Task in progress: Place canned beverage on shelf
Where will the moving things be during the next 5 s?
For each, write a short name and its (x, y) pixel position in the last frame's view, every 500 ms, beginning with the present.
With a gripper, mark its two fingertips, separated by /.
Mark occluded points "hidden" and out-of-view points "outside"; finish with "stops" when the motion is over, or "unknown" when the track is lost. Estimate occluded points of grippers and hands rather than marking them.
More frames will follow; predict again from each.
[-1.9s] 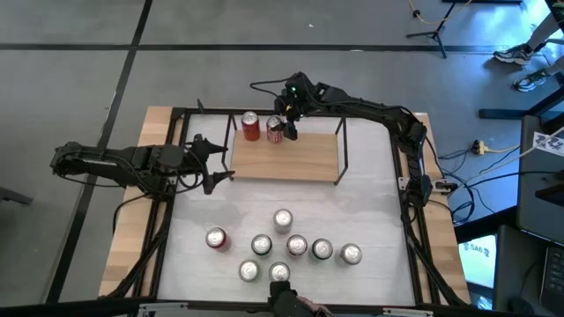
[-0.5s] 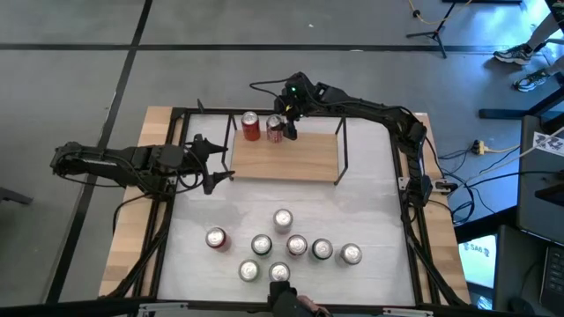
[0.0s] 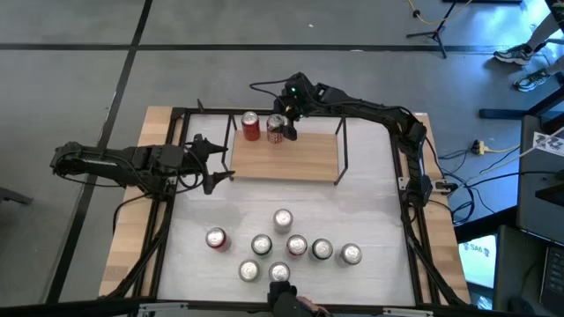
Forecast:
robot's left gripper: (229, 150)/(235, 171) (229, 150)/(235, 171) (230, 151)/(236, 172) (239, 168)/(239, 190) (242, 197)/(244, 221) (217, 226)/(224, 248) (208, 223)/(217, 245) (210, 223)/(219, 244) (214, 223)/(221, 245) (213, 226)/(219, 247) (214, 227)/(222, 242)
robot's right gripper: (271, 131)/(271, 113) (270, 128)/(270, 111) (275, 121)/(275, 103) (285, 152)/(280, 133) (307, 187)/(296, 167) (318, 200)/(312, 178) (314, 219)/(309, 197) (311, 225)/(306, 202) stops

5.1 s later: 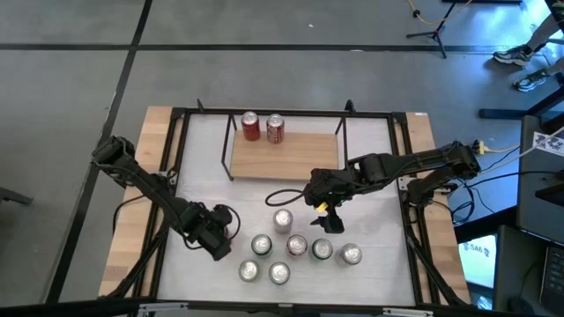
robot's left gripper: (215, 226)/(224, 240) (219, 217)/(234, 225) (220, 215)/(236, 223) (219, 214)/(237, 224) (219, 213)/(236, 227) (223, 207)/(234, 226) (226, 206)/(229, 228) (227, 205)/(230, 227) (228, 205)/(230, 227) (228, 207)/(231, 228) (228, 210)/(230, 226)

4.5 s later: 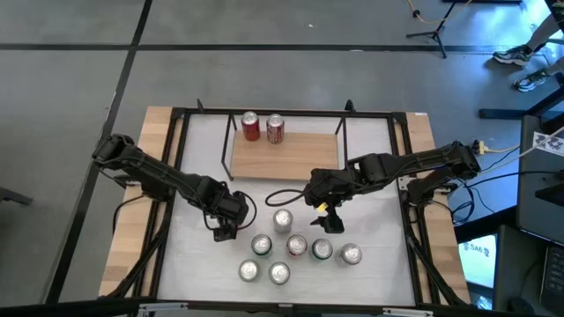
red soda can: hidden hidden (241, 206) (250, 180) (250, 151) stops
robot's left gripper: (228, 207)/(231, 228) (228, 210)/(230, 226) (236, 197)/(239, 213) (245, 161)/(249, 176) (243, 135)/(247, 149) (249, 140)/(252, 154) stops

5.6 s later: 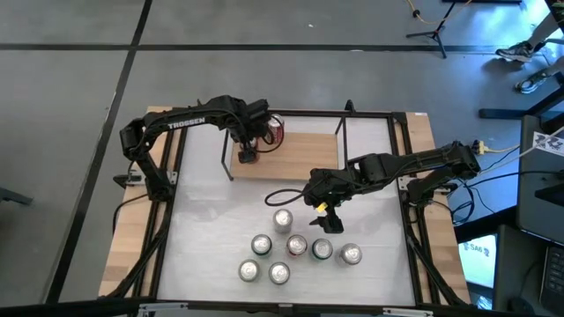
robot's left gripper: (248, 136)/(252, 155) (247, 136)/(251, 156) (247, 134)/(251, 154) (252, 117)/(257, 139) (241, 131)/(244, 157) (236, 162)/(237, 187) (242, 174)/(241, 198) stops
robot's right gripper: (309, 224)/(305, 201) (309, 224)/(305, 201) (309, 224)/(305, 201) (309, 224)/(305, 201) (309, 224)/(305, 201) (306, 243)/(297, 219) (303, 249)/(294, 224) (296, 256)/(286, 233) stops

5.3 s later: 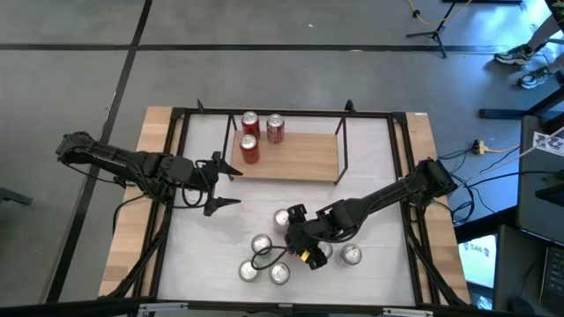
red and white patterned can: (297, 247) hidden hidden hidden hidden hidden hidden hidden (292, 227) (287, 185) (282, 151)
robot's right gripper: (296, 252)/(287, 230) (296, 259)/(290, 235) (297, 260)/(293, 236) (299, 258)/(295, 235) (296, 258)/(293, 235) (296, 256)/(293, 237) (296, 257)/(293, 239) (299, 256)/(296, 237) (292, 232)/(289, 212) (288, 190)/(286, 171) (283, 151)/(282, 135)

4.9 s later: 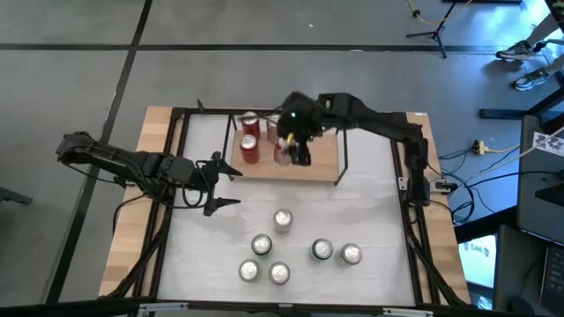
robot's right gripper: (284, 153)/(284, 136) (279, 150)/(279, 134) (275, 149)/(276, 134) (275, 150)/(275, 136) (273, 149)/(273, 135) (273, 150)/(273, 135) (273, 150)/(274, 135) (273, 150)/(274, 135) (273, 153)/(274, 132) (273, 153)/(274, 132) (279, 148)/(280, 127)

